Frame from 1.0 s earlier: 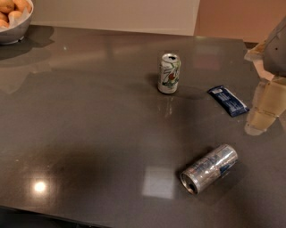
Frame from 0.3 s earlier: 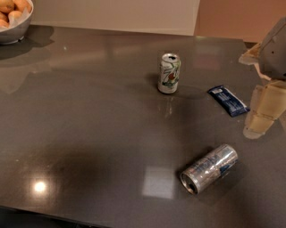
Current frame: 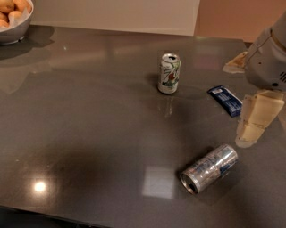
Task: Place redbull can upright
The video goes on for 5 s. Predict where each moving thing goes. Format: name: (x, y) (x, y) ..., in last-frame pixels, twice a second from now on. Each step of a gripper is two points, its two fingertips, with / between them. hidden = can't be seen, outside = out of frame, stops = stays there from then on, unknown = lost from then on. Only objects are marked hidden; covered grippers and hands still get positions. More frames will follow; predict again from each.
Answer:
blue and silver Red Bull can: (209, 169) (209, 169) (209, 169) (209, 169) (209, 169) (209, 169) (209, 168) (210, 163) (215, 151) (210, 142) (204, 140)
robot gripper with cream fingers: (223, 69)/(242, 145) (201, 87)/(232, 165) (182, 106)/(224, 185) (177, 119)/(225, 195) (172, 131)/(227, 206) (177, 152)/(215, 201) (183, 163)/(208, 193) (186, 158)/(206, 185) (190, 141)/(206, 169) (188, 126)/(201, 155) (187, 121)/(197, 150)

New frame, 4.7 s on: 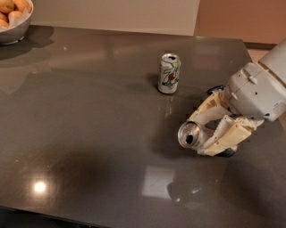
blue and silver Red Bull can: (208, 140) (202, 140) (201, 142) (201, 143) (202, 145) (203, 147) (202, 148) (200, 149) (199, 151) (198, 152) (196, 151)
robot gripper with cream fingers: (187, 123)/(199, 152) (187, 120)/(196, 150) (191, 118)/(195, 149) (198, 119)/(198, 149) (203, 122)/(200, 151) (206, 124)/(201, 151) (208, 126)/(201, 152) (207, 127)/(200, 154) (204, 129)/(199, 157) (202, 130)/(197, 158) (201, 130)/(196, 157)

